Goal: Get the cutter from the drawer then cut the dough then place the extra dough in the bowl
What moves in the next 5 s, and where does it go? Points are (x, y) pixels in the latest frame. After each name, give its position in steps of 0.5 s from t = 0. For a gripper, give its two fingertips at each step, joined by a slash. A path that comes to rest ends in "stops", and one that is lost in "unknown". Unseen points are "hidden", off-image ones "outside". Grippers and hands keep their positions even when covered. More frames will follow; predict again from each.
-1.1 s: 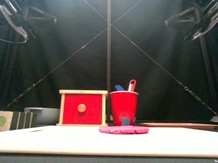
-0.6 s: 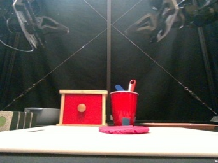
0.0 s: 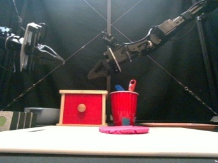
robot's left gripper: (60, 60)/(60, 60) (66, 71)/(66, 71) (74, 81)/(75, 79) (66, 97)/(79, 82) (69, 106)/(83, 92) (69, 111)/(83, 97) (72, 109)/(82, 99) (72, 109)/(82, 99) (71, 109)/(81, 98) (68, 109)/(79, 98) (66, 108)/(77, 97)
robot's right gripper: (91, 72)/(91, 72) (87, 87)/(87, 87) (88, 91)/(88, 91) stops

